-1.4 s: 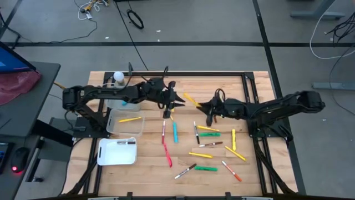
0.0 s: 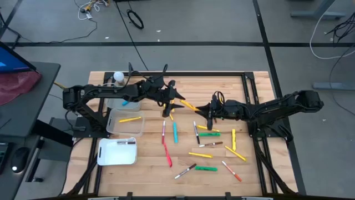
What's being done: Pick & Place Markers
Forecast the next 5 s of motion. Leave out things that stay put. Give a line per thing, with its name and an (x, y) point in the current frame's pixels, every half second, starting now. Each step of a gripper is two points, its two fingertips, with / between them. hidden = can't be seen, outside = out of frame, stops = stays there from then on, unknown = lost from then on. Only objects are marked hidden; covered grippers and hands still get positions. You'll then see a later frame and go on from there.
thick yellow highlighter: (189, 106) (165, 98) (142, 91) hidden hidden (131, 99) stops
robot's left gripper: (185, 100)/(184, 107) (183, 106)/(183, 108) (146, 93)/(147, 95) (126, 85)/(128, 87) (128, 89)/(129, 91) (126, 97)/(129, 99) (122, 91)/(126, 95) (144, 89)/(147, 94) (156, 100)/(156, 106) (161, 101)/(162, 108) (163, 102)/(164, 108)
robot's right gripper: (195, 111)/(195, 109) (195, 112)/(196, 108) (194, 111)/(196, 105) (194, 111)/(195, 105) (194, 112)/(196, 106) (194, 112)/(196, 106) (194, 112)/(196, 106) (197, 119)/(198, 113) (206, 129)/(207, 120) (218, 110)/(223, 106) (222, 111)/(226, 109)

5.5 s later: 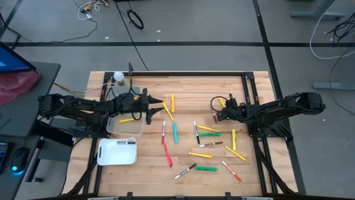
thin yellow marker: (224, 107) (206, 111) (187, 114) (181, 114) (175, 113) (158, 114) (125, 118) (133, 123) (134, 126) stops
robot's left gripper: (163, 102)/(164, 108) (165, 106)/(164, 113) (169, 100)/(170, 112) (176, 108)/(174, 117) (175, 112)/(175, 114) (155, 113)/(155, 115) (121, 116)/(122, 118) (129, 123)/(129, 125) (126, 122)/(128, 125) (145, 110)/(145, 114) (162, 110)/(163, 114)
robot's right gripper: (226, 109)/(226, 109) (208, 105)/(208, 104) (188, 116)/(188, 115) (184, 116)/(185, 115) (184, 116)/(185, 115) (181, 116)/(181, 111) (181, 113)/(181, 109) (181, 114)/(181, 109) (181, 114)/(181, 109) (188, 106)/(190, 102) (221, 122)/(225, 117)

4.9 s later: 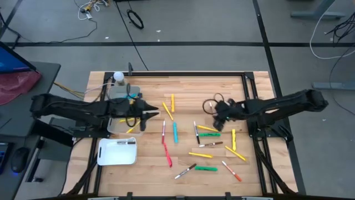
brown-capped marker: (211, 144) (211, 144) (211, 144) (211, 144) (211, 144) (212, 144) (211, 144) (199, 133) (188, 123) (187, 124) (164, 125)
black-capped marker: (196, 132) (196, 132) (196, 132) (196, 132) (196, 132) (194, 123) (191, 113) stops
robot's left gripper: (159, 109)/(160, 113) (171, 113)/(172, 117) (172, 113)/(173, 117) (172, 109)/(172, 113) (172, 111)/(173, 114) (172, 110)/(173, 114) (173, 113)/(173, 117) (178, 117)/(176, 126) (182, 117)/(180, 126) (181, 121)/(181, 122) (165, 121)/(165, 122)
robot's right gripper: (214, 117)/(217, 113) (228, 135)/(234, 131) (227, 142)/(232, 138) (226, 140)/(231, 137) (219, 148)/(221, 142) (219, 146)/(219, 143) (219, 147)/(219, 146) (198, 132)/(198, 131) (192, 125)/(192, 125) (192, 126)/(192, 125) (189, 127)/(189, 121)

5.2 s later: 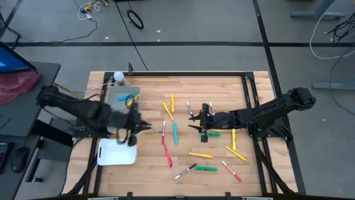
brown-capped marker: (149, 126) (135, 137) (121, 149) (121, 155) (121, 161) stops
robot's left gripper: (151, 127)/(151, 128) (124, 145)/(124, 146) (120, 145)/(121, 146) (117, 146)/(119, 149) (128, 134)/(130, 138) (149, 129)/(150, 132) (164, 115)/(164, 117) (175, 115)/(176, 117) stops
robot's right gripper: (188, 125)/(189, 119) (187, 121)/(188, 116) (187, 117)/(187, 111) (186, 116)/(187, 110) (187, 115)/(187, 110) (188, 117)/(189, 112) (198, 146)/(198, 140) (231, 165)/(233, 162) (240, 160)/(243, 156) (242, 159)/(243, 155) (242, 160)/(243, 159)

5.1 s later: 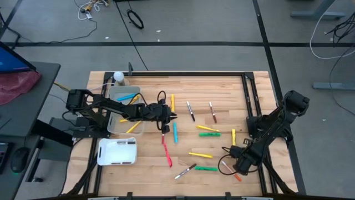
thin yellow marker: hidden (215, 144) (197, 122) (197, 121) (197, 121) (195, 120) (176, 117) (121, 122) (125, 125) (128, 126) (129, 126)
robot's left gripper: (177, 115)/(177, 117) (182, 119)/(182, 124) (192, 118)/(188, 129) (194, 114)/(193, 120) (194, 117)/(193, 123) (195, 120)/(195, 122) (178, 113)/(178, 115) (131, 115)/(131, 116) (132, 123)/(132, 124) (134, 123)/(134, 124) (131, 126)/(132, 128)
robot's right gripper: (242, 160)/(243, 160) (218, 147)/(218, 146) (197, 122)/(197, 121) (192, 119)/(193, 118) (192, 119)/(193, 118) (192, 120)/(192, 119) (192, 123)/(194, 117) (192, 122)/(194, 116) (192, 122)/(194, 116) (192, 118)/(194, 113) (192, 118)/(194, 113)

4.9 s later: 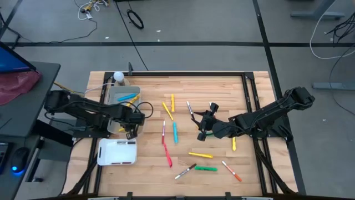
thick yellow highlighter: (172, 103) (172, 103) (172, 103) (172, 103) (172, 103) hidden (170, 103) (170, 100) (175, 95) hidden (123, 96)
robot's left gripper: (132, 125)/(132, 127) (132, 123)/(133, 128) (148, 115)/(149, 122) (176, 96)/(179, 101) (171, 93)/(177, 99) (171, 97)/(176, 101) (172, 99)/(175, 102) (175, 99)/(176, 100) (176, 96)/(176, 99) (136, 89)/(136, 91) (130, 95)/(131, 97)

